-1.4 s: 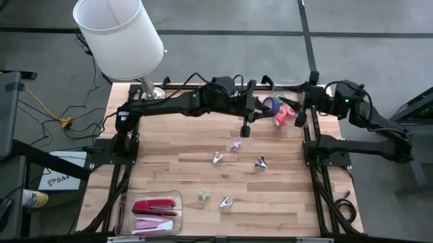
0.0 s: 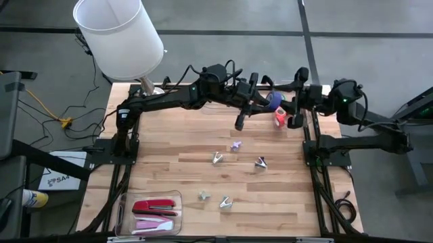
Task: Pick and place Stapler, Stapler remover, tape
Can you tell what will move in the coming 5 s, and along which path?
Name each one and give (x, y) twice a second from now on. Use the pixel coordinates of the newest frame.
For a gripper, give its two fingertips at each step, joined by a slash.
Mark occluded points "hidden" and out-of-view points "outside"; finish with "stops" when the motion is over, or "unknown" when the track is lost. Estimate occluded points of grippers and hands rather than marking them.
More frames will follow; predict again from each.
purple tape roll: (274, 101) (273, 97) (272, 93) (271, 92) (273, 92) (280, 92) (288, 92) hidden hidden hidden hidden
robot's left gripper: (276, 108)/(275, 110) (276, 107)/(275, 110) (275, 100)/(275, 105) (274, 93)/(275, 108) (263, 81)/(267, 98) (243, 80)/(249, 96) (230, 88)/(235, 103) (218, 97)/(220, 112) (204, 102)/(205, 117) (197, 103)/(198, 117) (189, 97)/(191, 112)
robot's right gripper: (270, 97)/(271, 87) (270, 92)/(271, 89) (270, 86)/(271, 84) (270, 84)/(271, 83) (270, 88)/(270, 87) (285, 87)/(286, 86) (295, 94)/(296, 94) (299, 104)/(300, 103) (298, 111)/(299, 111) (297, 116)/(304, 115) (290, 116)/(300, 114)

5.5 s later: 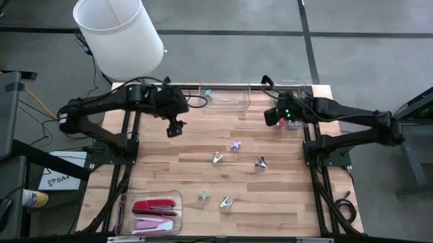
black staple remover: (261, 163) (261, 163) hidden hidden (261, 163) (261, 163) (261, 163) (260, 163) (260, 163) (255, 161) (244, 156)
robot's left gripper: (183, 108)/(186, 122) (186, 120)/(188, 133) (187, 120)/(189, 133) (188, 120)/(190, 133) (188, 120)/(190, 133) (188, 120)/(190, 133) (189, 119)/(191, 133) (189, 119)/(191, 133) (188, 118)/(191, 131) stops
robot's right gripper: (269, 111)/(278, 108) (256, 133)/(263, 127) (260, 156)/(267, 149) (266, 166)/(272, 158) (265, 166)/(272, 155) (265, 168)/(270, 156) (265, 171)/(270, 160) (260, 173)/(266, 163) (259, 169)/(264, 160) (260, 167)/(262, 163) (255, 166)/(256, 164)

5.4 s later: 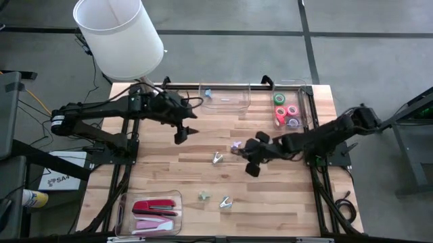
black staple remover: (235, 151) (228, 136) (222, 127) (221, 125) (221, 122) stops
robot's left gripper: (197, 117)/(198, 131) (206, 114)/(206, 128) (212, 114)/(212, 129) (219, 118)/(218, 132) (222, 119)/(221, 133) (222, 115)/(222, 129) (222, 115)/(222, 128) (222, 117)/(222, 126) stops
robot's right gripper: (244, 157)/(245, 154) (228, 138)/(228, 135) (224, 130)/(224, 126) (222, 129)/(222, 125) (221, 125)/(222, 121) stops

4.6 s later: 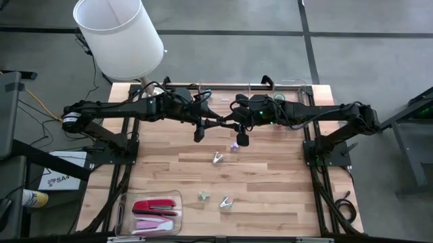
black staple remover: (221, 121) (221, 119) hidden hidden hidden hidden hidden hidden (216, 109) stops
robot's left gripper: (222, 119)/(222, 124) (221, 119)/(222, 123) (220, 107)/(221, 111) (220, 99)/(222, 102) (213, 95)/(217, 97) (213, 98)/(217, 99) (212, 101)/(216, 102) (210, 101)/(219, 104) (210, 101)/(220, 105) (214, 88)/(223, 94) (203, 87)/(212, 95)
robot's right gripper: (221, 124)/(221, 120) (223, 126)/(223, 117) (238, 114)/(241, 106) (252, 106)/(257, 98) (259, 106)/(264, 98) (261, 105)/(266, 98) (261, 107)/(266, 100) (261, 110)/(266, 103) (259, 116)/(262, 108) (253, 121)/(254, 112) (248, 128)/(250, 120)

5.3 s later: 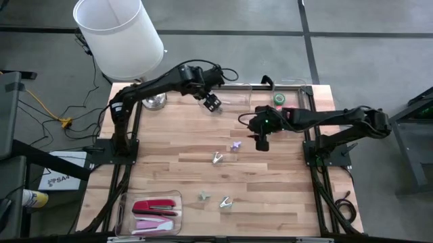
purple staple remover: (236, 146) (236, 146) (236, 146) (236, 146) (236, 146) (237, 136) (238, 125) (237, 114) (233, 103) (228, 98) (227, 100)
robot's left gripper: (201, 90)/(210, 99) (198, 92)/(207, 102) (197, 93)/(206, 103) (197, 94)/(206, 104) (196, 94)/(205, 104) (196, 94)/(205, 104) (197, 94)/(206, 104) (197, 94)/(206, 104) (197, 94)/(206, 104) (196, 95)/(205, 105) (192, 94)/(200, 104)
robot's right gripper: (247, 136)/(247, 128) (243, 141)/(242, 133) (240, 146)/(239, 138) (238, 149)/(236, 142) (237, 148)/(236, 144) (237, 146)/(236, 145) (236, 134)/(236, 132) (238, 117)/(239, 116) (235, 106)/(235, 105) (229, 100)/(229, 99) (228, 101)/(229, 100)

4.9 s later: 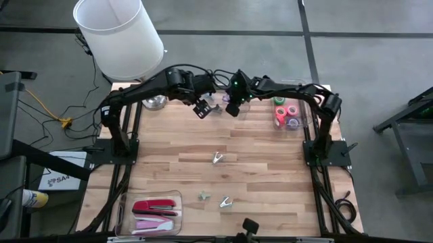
robot's left gripper: (192, 94)/(201, 104) (190, 93)/(199, 103) (190, 95)/(199, 105) (193, 115)/(202, 124) (202, 138)/(212, 145) (210, 153)/(218, 161) (213, 155)/(220, 163) (215, 157)/(222, 166) (216, 153)/(223, 162) (223, 153)/(228, 163) (222, 151)/(228, 161)
robot's right gripper: (228, 102)/(229, 100) (228, 103)/(230, 100) (235, 98)/(237, 94) (257, 94)/(259, 89) (269, 103)/(274, 93) (273, 106)/(277, 95) stops

